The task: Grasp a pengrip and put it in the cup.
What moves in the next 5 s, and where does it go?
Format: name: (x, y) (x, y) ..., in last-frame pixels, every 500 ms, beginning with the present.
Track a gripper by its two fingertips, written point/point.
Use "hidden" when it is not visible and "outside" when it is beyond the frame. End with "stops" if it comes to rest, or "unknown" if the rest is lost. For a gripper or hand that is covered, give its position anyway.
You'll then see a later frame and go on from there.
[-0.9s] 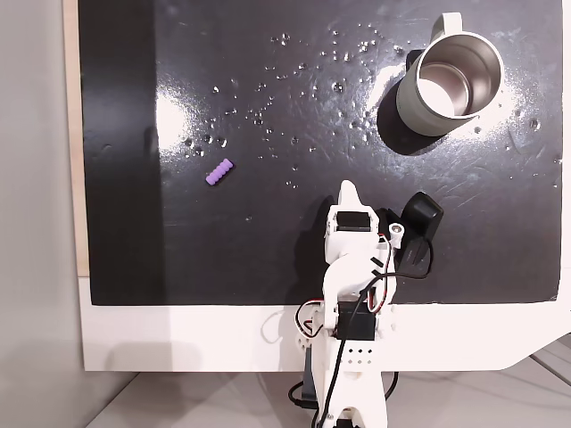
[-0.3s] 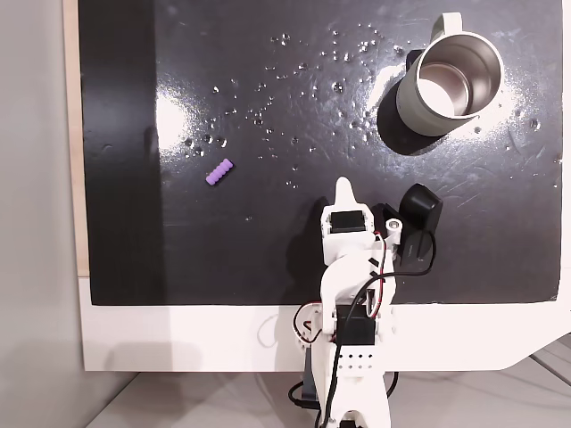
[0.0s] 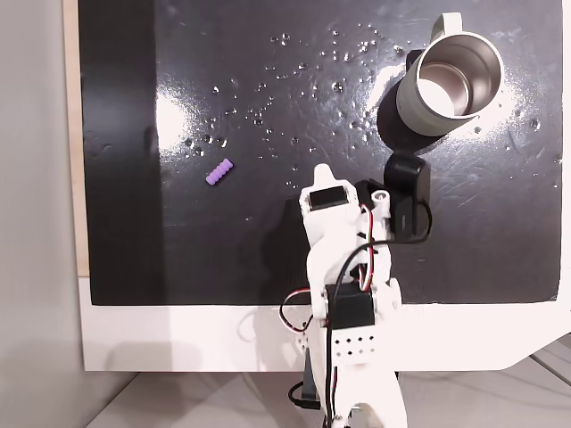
gripper: (326, 174)/(326, 174) (303, 144)/(303, 144) (274, 150)/(274, 149) (250, 174)/(247, 170) (232, 176)/(212, 155) (223, 180)/(210, 169) (225, 179)/(224, 179) (257, 181)/(257, 180) (403, 158)/(403, 157) (480, 110)/(479, 109) (476, 71)/(476, 71)

